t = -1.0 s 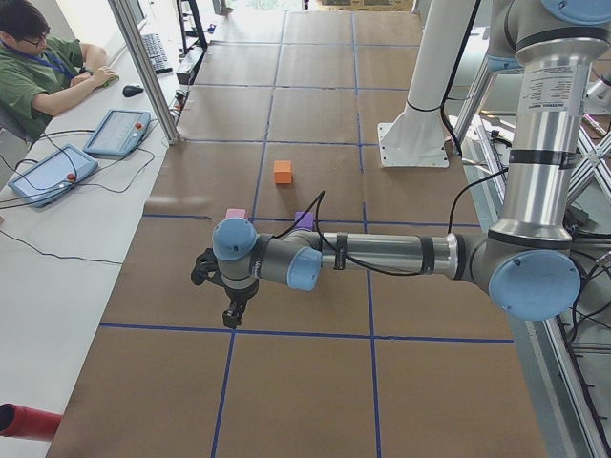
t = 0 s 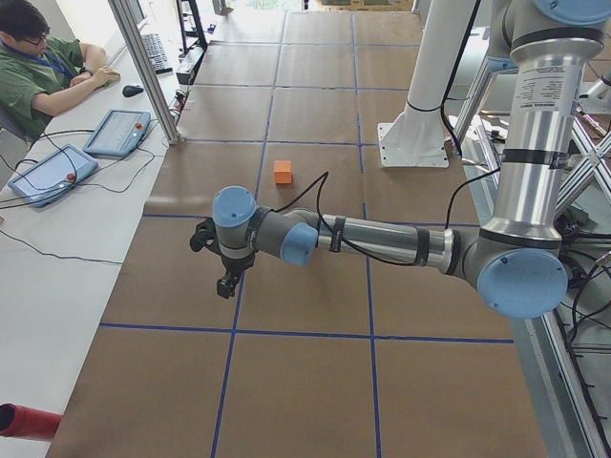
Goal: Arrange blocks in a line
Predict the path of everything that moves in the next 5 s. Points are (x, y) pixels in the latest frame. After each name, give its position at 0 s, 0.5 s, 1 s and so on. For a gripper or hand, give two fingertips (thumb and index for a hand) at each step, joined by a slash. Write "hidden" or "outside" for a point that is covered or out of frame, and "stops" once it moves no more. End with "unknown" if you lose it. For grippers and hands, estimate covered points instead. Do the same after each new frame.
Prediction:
orange block: (283, 172) (283, 172) (283, 172) (283, 172) (282, 172) (280, 171) (278, 182) (274, 204) (271, 220) stops
black robot gripper: (223, 297)/(230, 293) (228, 243)/(233, 239) (246, 215)/(250, 210) (266, 189)/(268, 183) (278, 176)/(279, 169) (280, 178)/(280, 170) (279, 190)/(278, 182) (274, 212)/(273, 203) (271, 227)/(270, 219) (257, 229)/(257, 222) (243, 231)/(244, 225)
human hand on the left: (79, 77)/(73, 83) (79, 77)/(73, 83) (79, 77)/(73, 83) (79, 77)/(73, 83) (82, 75)/(78, 80) (88, 69)/(91, 73) (88, 67)/(92, 72) (81, 70)/(80, 77) (69, 69)/(69, 78) (57, 53)/(55, 57) (46, 36)/(41, 36)

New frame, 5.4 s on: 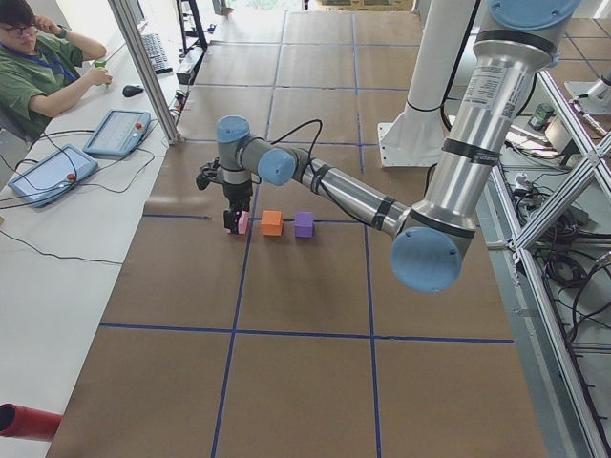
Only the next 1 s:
black robot gripper: (233, 233)/(235, 227) (235, 275)/(239, 269) (238, 316)/(243, 311)

